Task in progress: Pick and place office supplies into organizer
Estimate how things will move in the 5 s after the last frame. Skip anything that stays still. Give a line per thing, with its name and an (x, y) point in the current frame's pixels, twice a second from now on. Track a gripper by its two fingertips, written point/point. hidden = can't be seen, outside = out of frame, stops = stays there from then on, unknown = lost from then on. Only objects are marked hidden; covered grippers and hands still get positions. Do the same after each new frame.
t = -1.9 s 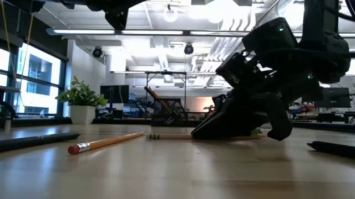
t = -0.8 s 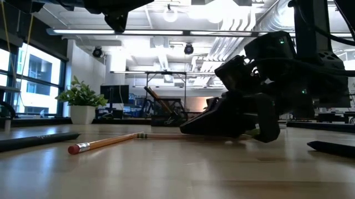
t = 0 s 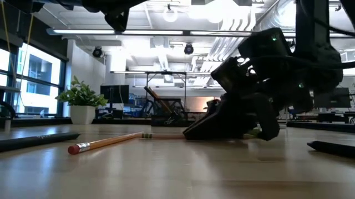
wooden pencil with green ferrule: (197, 136) (204, 133) (210, 130) hidden hidden hidden hidden hidden (280, 2) (224, 30) (200, 48)
robot's left gripper: outside outside outside outside outside outside outside outside outside (208, 1)/(208, 1) (178, 40)/(178, 40)
robot's right gripper: (198, 158)/(195, 155) (201, 156)/(199, 153) (198, 149)/(197, 148) (208, 63)/(208, 63) outside outside outside outside outside (253, 1)/(249, 7) (259, 5)/(254, 12)

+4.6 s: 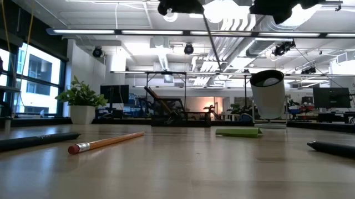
wooden pencil with green ferrule: (210, 36) (198, 51) (185, 66) (174, 80) (170, 90) (166, 99) (164, 103) stops
robot's left gripper: (203, 11)/(203, 11) (172, 50)/(172, 50) (170, 67)/(170, 67) (169, 55)/(169, 55) (167, 66)/(167, 66) (162, 68)/(169, 68) (158, 75)/(165, 75) (159, 74)/(162, 75) (180, 53)/(181, 53) (166, 37)/(166, 35) (129, 58)/(128, 57)
robot's right gripper: (255, 4)/(250, 10) (261, 3)/(256, 11) (261, 4)/(256, 11) (262, 9)/(257, 15) (262, 9)/(257, 15) (263, 11)/(258, 17) (261, 23)/(257, 29) (255, 43)/(252, 47) (269, 46)/(264, 52) (252, 70)/(249, 72) (198, 84)/(195, 85)

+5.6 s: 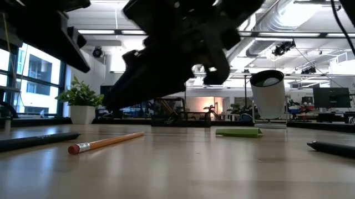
orange pencil with red eraser: (107, 142) (108, 142) (113, 141) (110, 141) (119, 140) (144, 97) (163, 39) (163, 51) (165, 73) (169, 85) (169, 102)
robot's left gripper: (88, 70)/(87, 70) (77, 72)/(75, 72) (78, 71)/(77, 71) (77, 73)/(75, 72) (76, 73)/(75, 73) (73, 75)/(72, 75) (79, 71)/(78, 71) (106, 30)/(106, 29) (115, 38)/(116, 38) (124, 67)/(126, 67) (123, 72)/(124, 73)
robot's right gripper: (118, 104)/(112, 103) (121, 136)/(114, 133) (122, 137)/(118, 135) (127, 158)/(122, 156) (129, 162)/(126, 160) (146, 89)/(146, 89) (148, 20)/(148, 20) (157, 47)/(157, 47) (158, 66)/(158, 66) (157, 70)/(158, 71) (157, 62)/(158, 65)

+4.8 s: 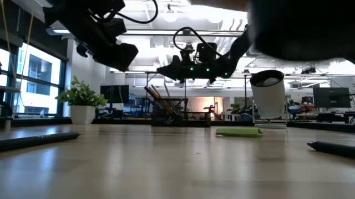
robot's left gripper: (124, 70)/(125, 71) (118, 75)/(119, 76) (115, 64)/(116, 65) (136, 34)/(137, 34) outside outside outside outside outside outside outside
robot's right gripper: (156, 70)/(158, 72) (164, 51)/(162, 55) (174, 42)/(171, 47) (227, 3)/(218, 15) outside outside outside outside outside (284, 4)/(266, 19) outside/(337, 97)

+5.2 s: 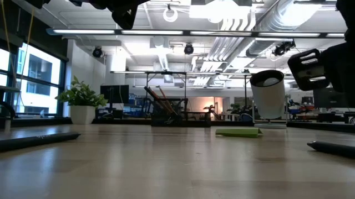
black click pen: (341, 150) (341, 150) (341, 150) (341, 150) (319, 156) (299, 154) (280, 150) (260, 144) (287, 152) (292, 155) (294, 155)
robot's left gripper: outside outside outside outside outside outside outside (155, 1)/outside (155, 0)/outside (155, 0)/outside (153, 7)/(152, 4)
robot's right gripper: outside/(348, 102) outside/(347, 108) outside/(330, 131) outside/(326, 132) outside/(331, 150) (314, 149)/(290, 143) (306, 147)/(290, 144) (286, 135)/(283, 134) (274, 105)/(272, 105) (250, 116)/(233, 117) (244, 129)/(232, 126)

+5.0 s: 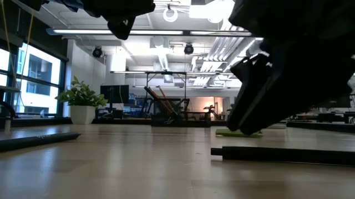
black click pen: (294, 155) (294, 155) (294, 155) (294, 155) (297, 153) (297, 153) (280, 61) hidden hidden hidden hidden
robot's left gripper: (153, 7)/(152, 4) outside outside outside outside outside outside outside outside outside outside
robot's right gripper: (244, 129)/(232, 126) (273, 106)/(259, 109) (309, 79)/(292, 84) (293, 130)/(280, 125) (291, 148)/(280, 144) (289, 155)/(284, 152) (270, 102)/(268, 102) outside outside outside outside

